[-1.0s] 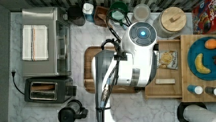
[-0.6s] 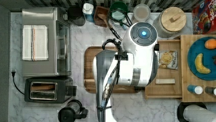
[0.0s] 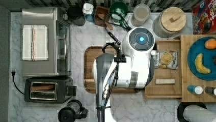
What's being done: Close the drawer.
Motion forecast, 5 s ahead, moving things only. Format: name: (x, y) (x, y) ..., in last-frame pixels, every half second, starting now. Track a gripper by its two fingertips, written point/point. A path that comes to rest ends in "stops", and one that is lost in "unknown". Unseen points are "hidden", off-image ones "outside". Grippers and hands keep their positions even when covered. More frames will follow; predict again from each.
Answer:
wooden drawer with black handle: (162, 69) (162, 69) (162, 69) (162, 69) (162, 69) (165, 69) (169, 69) (176, 69) (183, 69) (194, 69) (194, 69)
bag of potato chips: (163, 60) (163, 60) (163, 60) (163, 60) (163, 60) (165, 60) (167, 60) hidden hidden hidden hidden
gripper: (128, 58)/(121, 53) (123, 61)/(110, 58) (112, 62)/(108, 61) (113, 62)/(110, 61) (119, 67)/(117, 67) (131, 70)/(129, 70) (140, 69)/(137, 69) (145, 66)/(143, 67) (155, 63)/(153, 63) (168, 61)/(165, 62) (168, 61)/(165, 62)

